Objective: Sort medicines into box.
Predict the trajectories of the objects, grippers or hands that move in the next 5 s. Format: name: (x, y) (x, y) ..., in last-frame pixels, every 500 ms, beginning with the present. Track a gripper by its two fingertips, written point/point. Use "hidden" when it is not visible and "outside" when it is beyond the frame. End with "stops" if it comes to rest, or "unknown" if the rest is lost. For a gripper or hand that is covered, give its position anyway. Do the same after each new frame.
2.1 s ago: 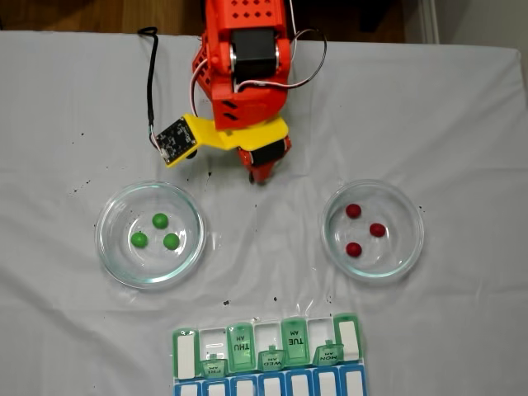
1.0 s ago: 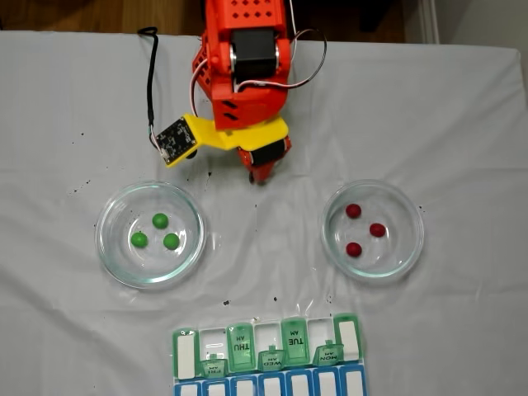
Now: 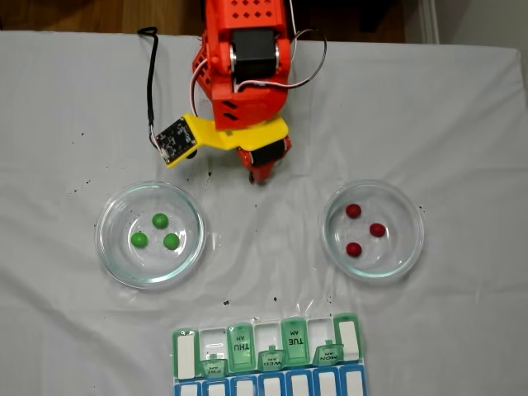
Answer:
gripper: (247, 171)/(247, 171) (247, 171)/(247, 171) (247, 171)/(247, 171) (247, 171)/(247, 171) (257, 175)/(257, 175) (279, 192)/(279, 192) (315, 205)/(315, 205) (366, 193)/(366, 193) (369, 204)/(369, 204) (375, 218)/(375, 218) (389, 215)/(402, 223)

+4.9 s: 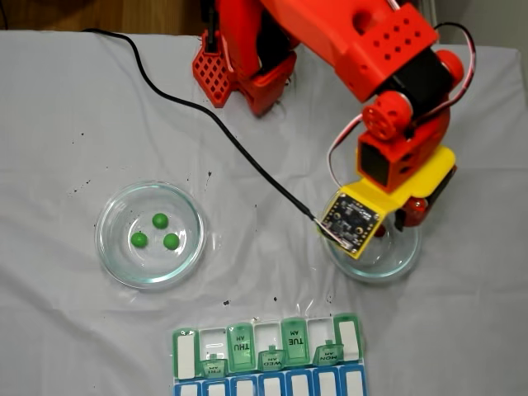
red pill: (377, 229) (377, 229) hidden hidden hidden hidden hidden hidden hidden hidden (379, 252)
gripper: (387, 216)/(396, 221) (374, 214)/(393, 229) (367, 216)/(388, 234) (367, 220)/(387, 240) (370, 219)/(390, 239) (372, 224)/(389, 240) (366, 220)/(382, 237) (367, 218)/(383, 233) (369, 215)/(383, 229) (366, 211)/(373, 218) (378, 237)/(386, 246)

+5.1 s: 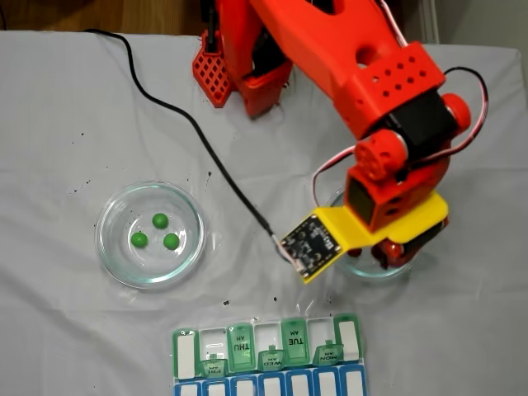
red pill: (379, 252) (342, 301) (324, 306) (318, 329) (314, 328) stops
gripper: (375, 247)/(383, 256) (346, 295)/(353, 305) (326, 302)/(331, 311) (321, 325)/(326, 335) (321, 326)/(331, 343) (334, 302)/(343, 315) (365, 236)/(365, 236) (353, 210)/(359, 217) (349, 201)/(361, 216) (346, 191)/(358, 207) (352, 186)/(365, 202)

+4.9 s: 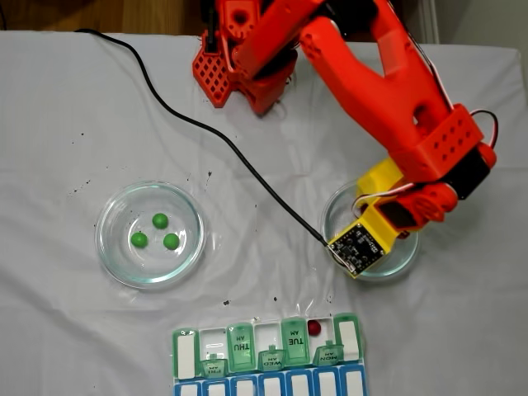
red pill: hidden hidden (356, 219) (345, 211) (344, 213) (344, 213) hidden hidden hidden (344, 213) (344, 213)
gripper: (352, 189)/(365, 205) (353, 182)/(366, 198) (351, 179)/(363, 194) (349, 178)/(354, 185) (349, 182)/(354, 188) (356, 223)/(362, 231) (331, 294)/(336, 305) (285, 296)/(288, 306) (264, 314)/(267, 324) (260, 333)/(263, 343) (266, 320)/(278, 360)

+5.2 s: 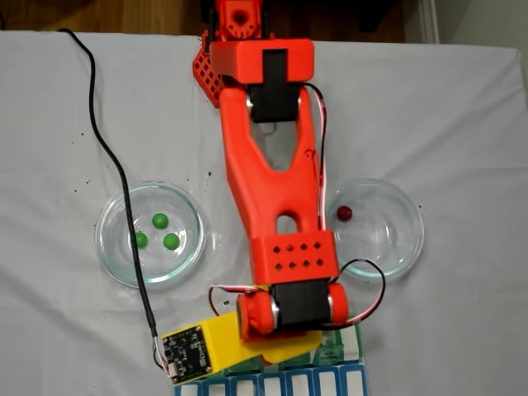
gripper: (269, 318)/(279, 348) (290, 289)/(290, 289) (348, 226)/(348, 226) (338, 205)/(352, 219) (337, 199)/(357, 220) (342, 206)/(364, 230) (348, 208)/(370, 232) (347, 208)/(369, 230) (340, 205)/(358, 226) (337, 201)/(354, 220) (336, 200)/(353, 219)

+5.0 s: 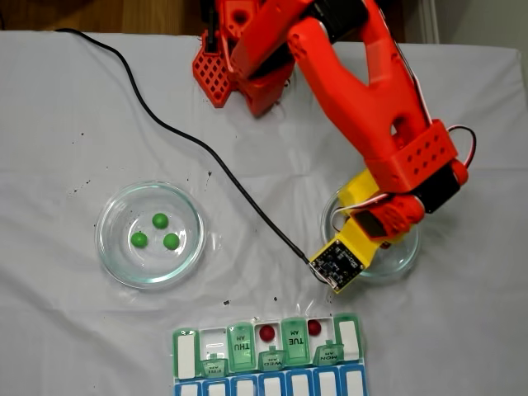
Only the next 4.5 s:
red pill: hidden (337, 232) hidden hidden hidden hidden hidden (371, 212) (370, 209) (367, 208)
gripper: (336, 200)/(353, 219) (338, 198)/(345, 205) (337, 199)/(339, 201) (343, 212)/(354, 229) (361, 207)/(376, 232) (359, 193)/(374, 218) (357, 193)/(370, 217) (356, 184)/(369, 205) (356, 180)/(368, 199) (356, 180)/(367, 197)

